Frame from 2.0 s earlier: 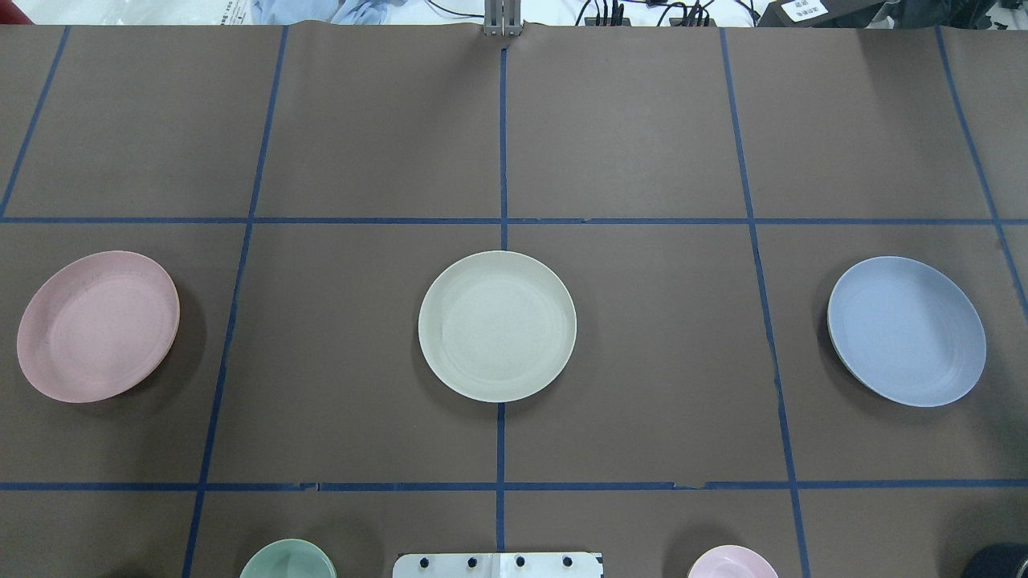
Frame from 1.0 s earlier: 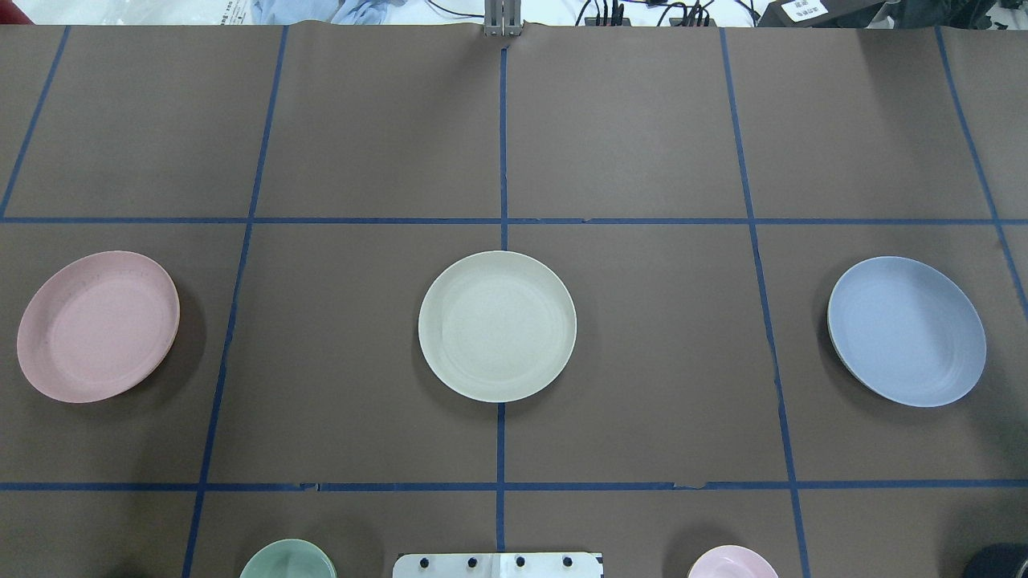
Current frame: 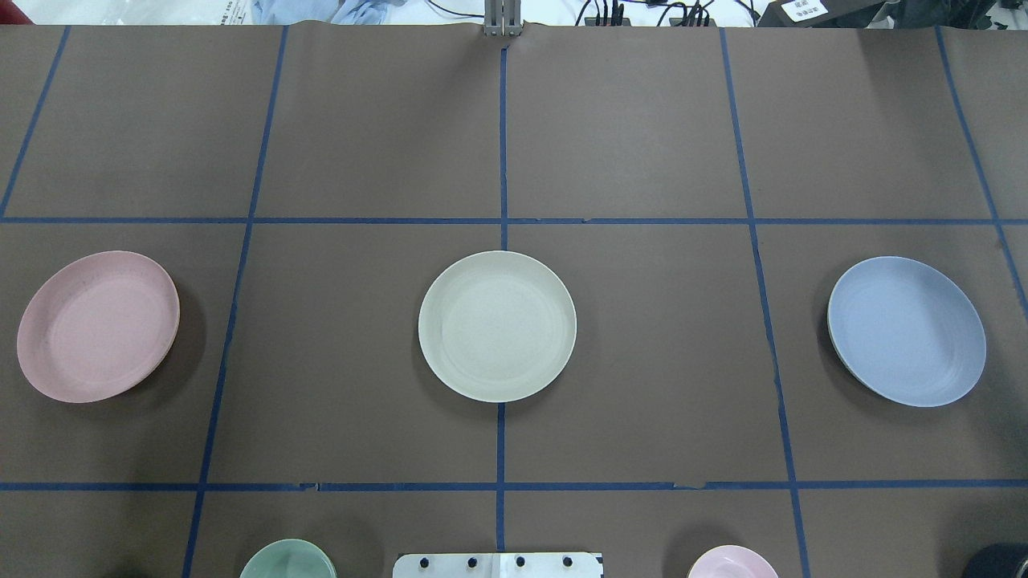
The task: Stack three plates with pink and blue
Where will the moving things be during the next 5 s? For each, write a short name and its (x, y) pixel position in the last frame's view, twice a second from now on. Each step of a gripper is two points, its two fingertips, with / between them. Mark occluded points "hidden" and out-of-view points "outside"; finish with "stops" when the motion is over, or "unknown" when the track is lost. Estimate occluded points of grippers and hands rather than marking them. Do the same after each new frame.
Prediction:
pink plate: (98, 326) (98, 326) (98, 326) (98, 326) (98, 326) (98, 326) (98, 326) (170, 304) (342, 307) (475, 326) (493, 322)
robot's left gripper: outside outside outside outside outside outside/(35, 336) (14, 330)/(41, 336) (79, 307)/(82, 308) (261, 308)/(263, 307) (390, 334)/(392, 333) (409, 328)/(414, 327)

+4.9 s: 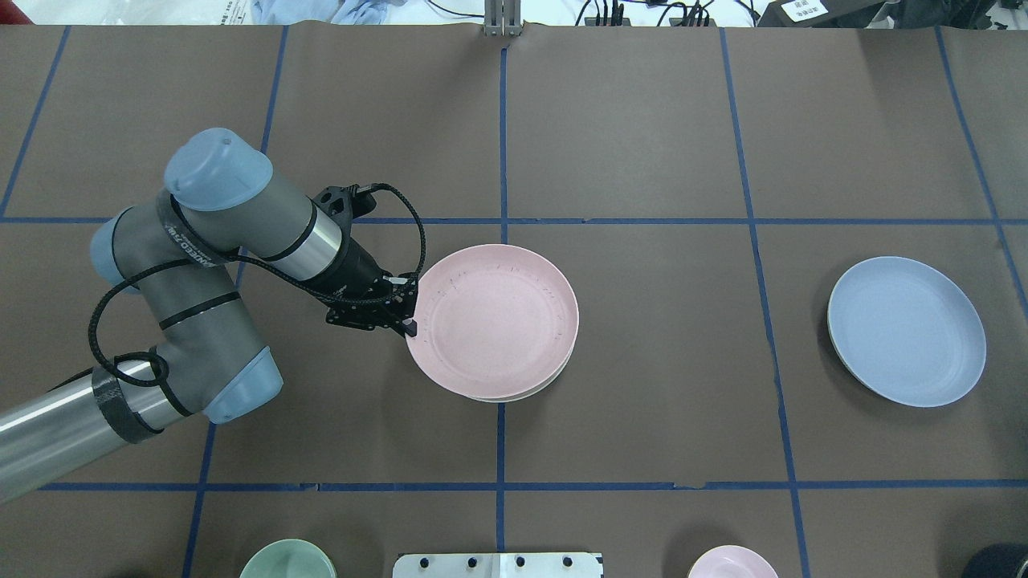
blue plate: (906, 331) (906, 331) (906, 331) (905, 330) (902, 325) (899, 319) (869, 303) (783, 293) (610, 300) (508, 313) (491, 315)
robot's left gripper: (408, 329)/(411, 328) (398, 325)/(431, 315) (369, 295)/(425, 276) (366, 289)/(421, 270) (365, 288)/(421, 269) (364, 288)/(419, 269) (360, 289)/(415, 271) (311, 283)/(365, 272) (250, 265)/(303, 261) (241, 262)/(293, 259) (239, 263)/(292, 259)
robot's right gripper: outside outside outside (978, 305)/(1020, 295) (944, 301)/(985, 293) (942, 304)/(953, 301) (933, 293)/(936, 293) (857, 279)/(859, 279) (677, 307)/(680, 308) (571, 328)/(574, 329) (565, 327)/(568, 328)

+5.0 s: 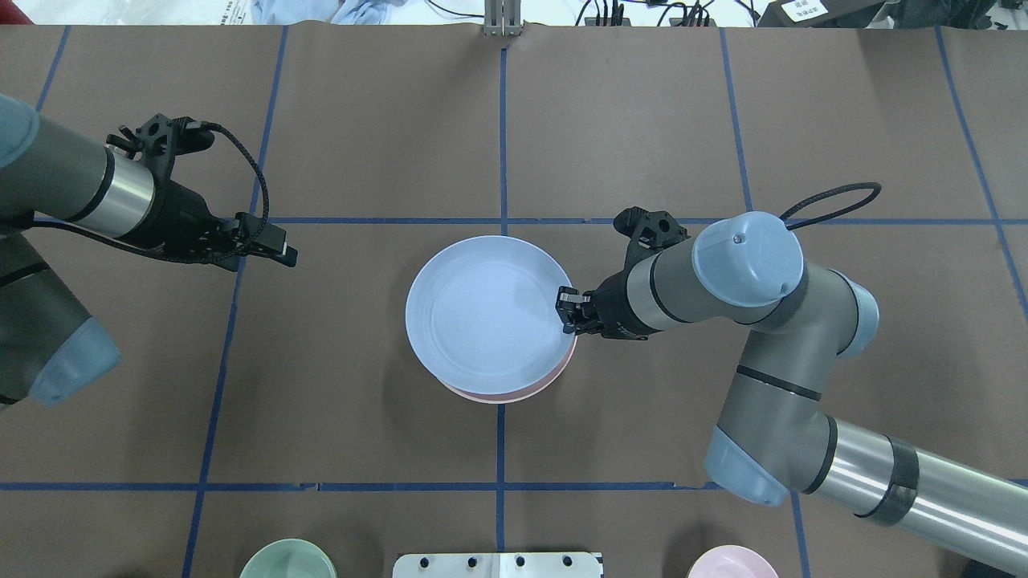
robot's left gripper: (239, 263)/(292, 259) (238, 263)/(290, 259) (165, 244)/(216, 251) outside/(50, 239) outside outside outside outside outside outside outside
robot's right gripper: (565, 327)/(569, 329) (556, 320)/(595, 333) (681, 274)/(735, 288) (896, 260)/(951, 258) outside outside outside outside outside outside outside

